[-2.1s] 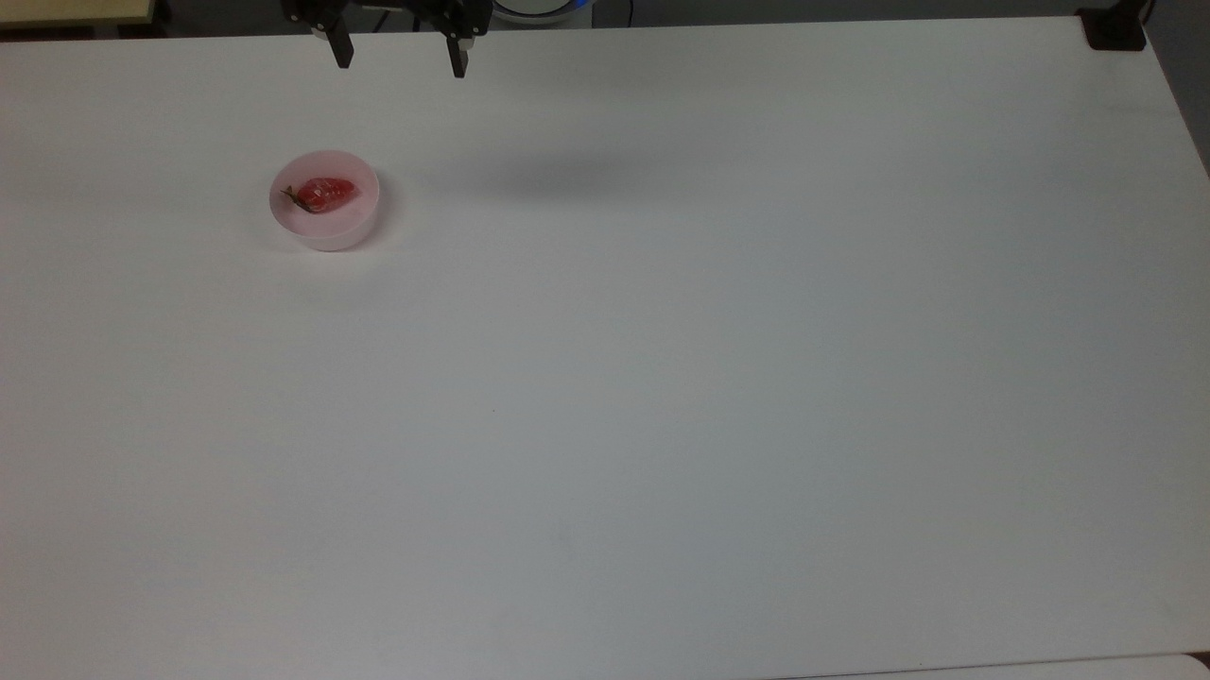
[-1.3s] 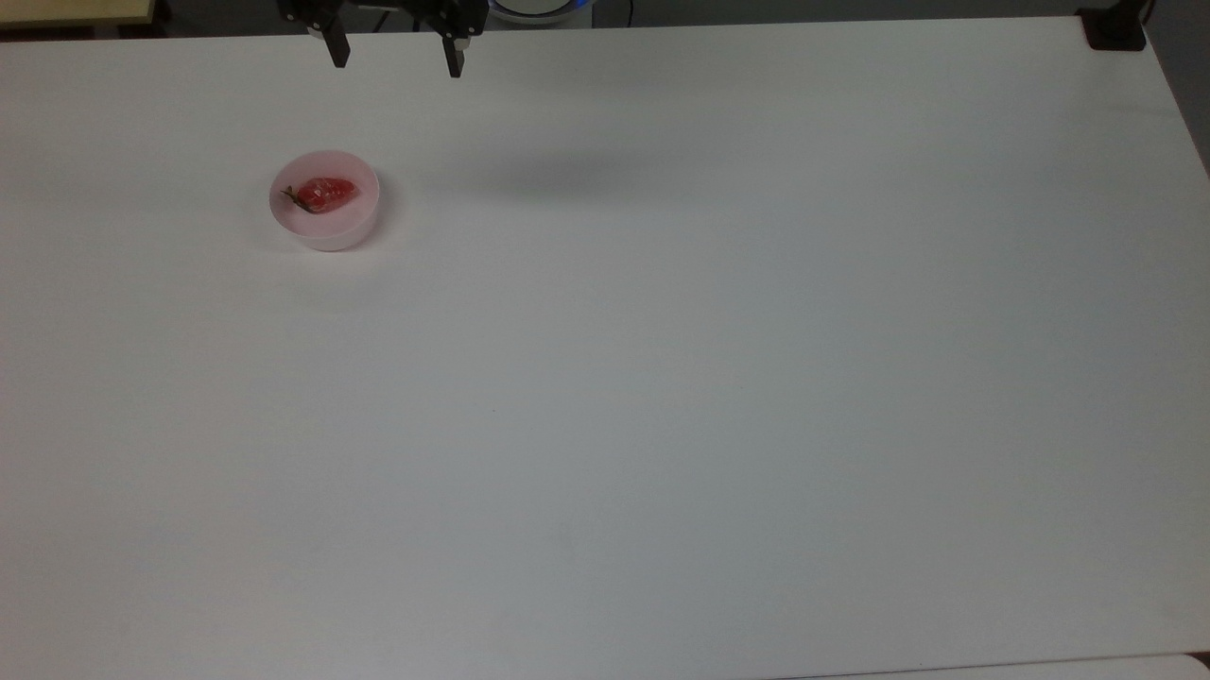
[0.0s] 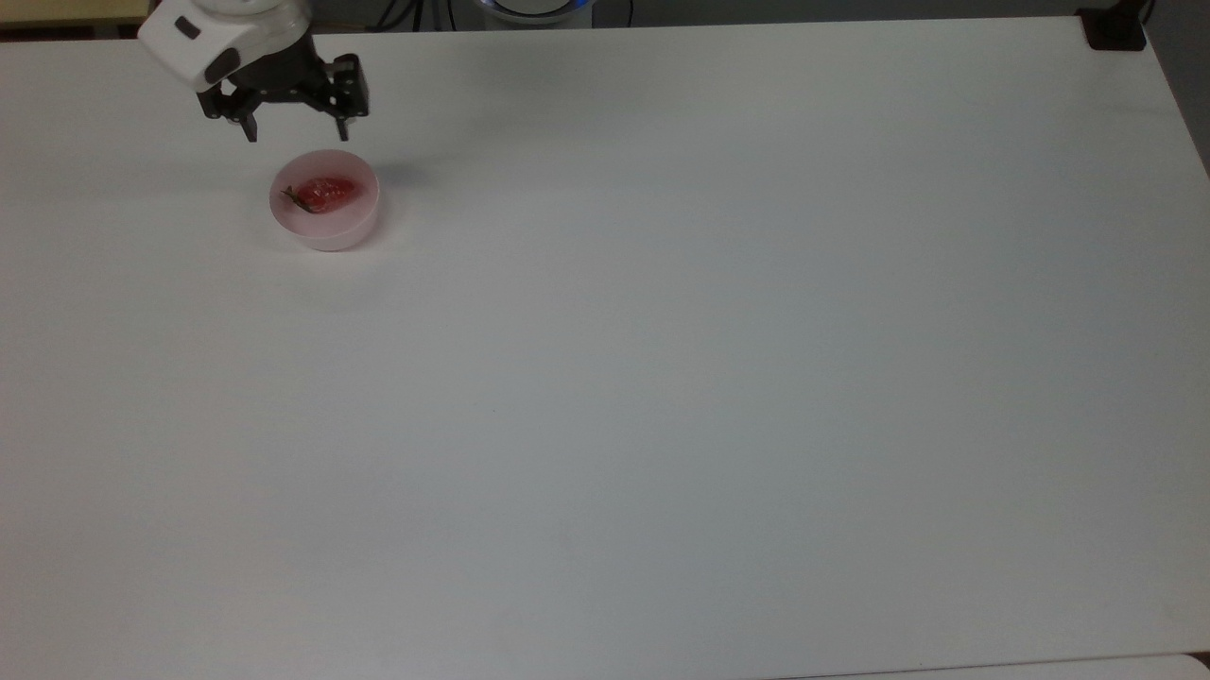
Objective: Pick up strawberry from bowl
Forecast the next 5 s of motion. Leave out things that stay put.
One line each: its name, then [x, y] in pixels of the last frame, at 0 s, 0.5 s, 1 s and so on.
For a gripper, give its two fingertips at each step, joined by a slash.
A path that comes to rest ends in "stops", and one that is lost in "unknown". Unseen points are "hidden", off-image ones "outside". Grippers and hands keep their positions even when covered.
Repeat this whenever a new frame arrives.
red strawberry: [323, 195] [323, 195] [325, 195] [325, 193] [320, 190] [319, 189] [325, 187] [338, 189] [351, 184] [347, 183] [331, 185]
black robot gripper: [253, 140]/[344, 138] [280, 179]/[331, 192] [305, 203]/[347, 213] [310, 201]/[344, 210] [304, 196]/[339, 209] [285, 184]/[352, 210] [309, 178]/[355, 207] [326, 184]/[362, 215] [325, 190]/[358, 210] [293, 197]/[347, 203] [248, 200]/[329, 190]

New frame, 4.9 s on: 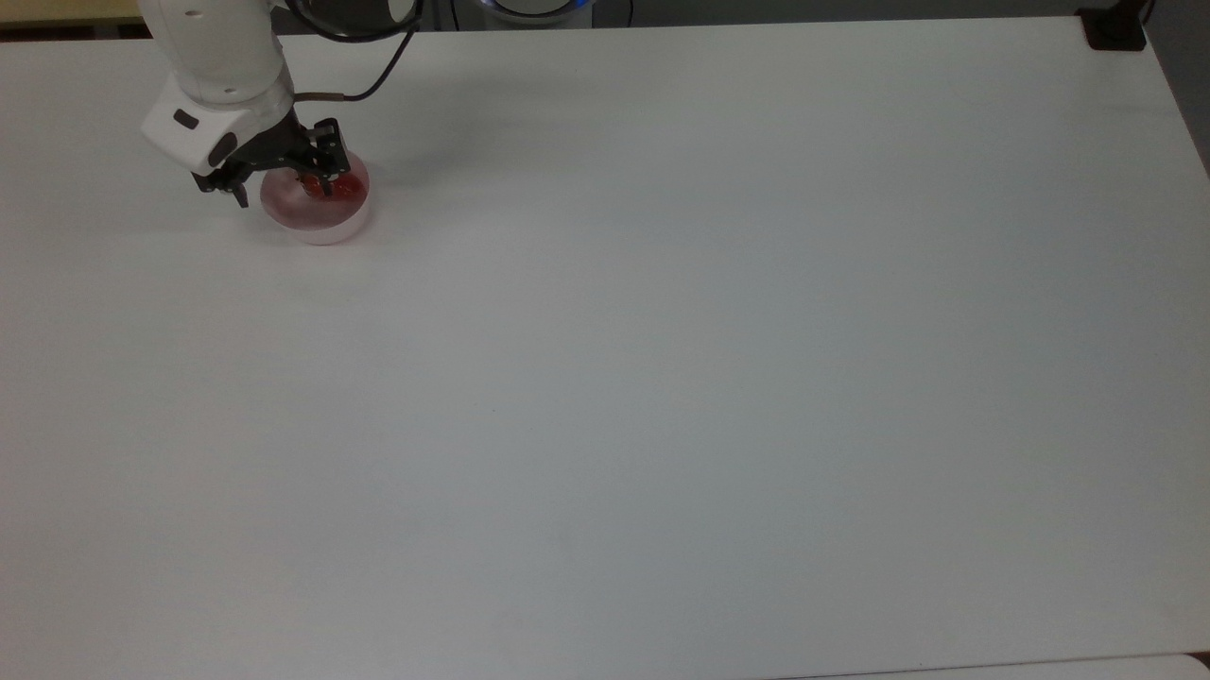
red strawberry: [331, 185] [331, 185] [331, 185] [331, 185] [328, 187] [316, 182] [285, 163] [190, 141] [106, 154] [113, 176] [113, 174]
black robot gripper: [244, 206]/[329, 193] [277, 163]/[330, 177] [299, 165]/[324, 189] [312, 174]/[337, 199] [317, 177]/[342, 202] [312, 173]/[330, 192] [280, 154]/[300, 174] [177, 135]/[207, 150] [89, 151]/[124, 162] [85, 170]/[137, 179] [67, 155]/[156, 176]

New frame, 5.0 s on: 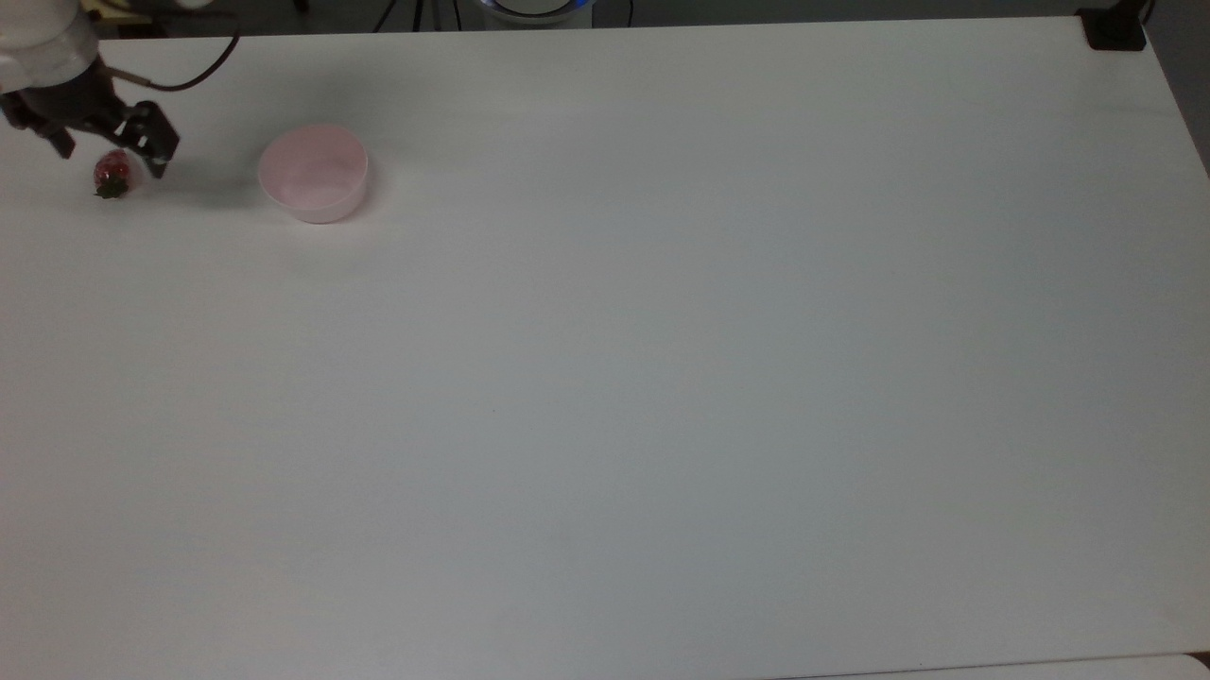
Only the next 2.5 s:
black robot gripper: [66, 155]/[157, 176] [132, 47]/[240, 68] outside [338, 50]/[457, 50] [391, 78]/[510, 73] [396, 83]/[514, 77]

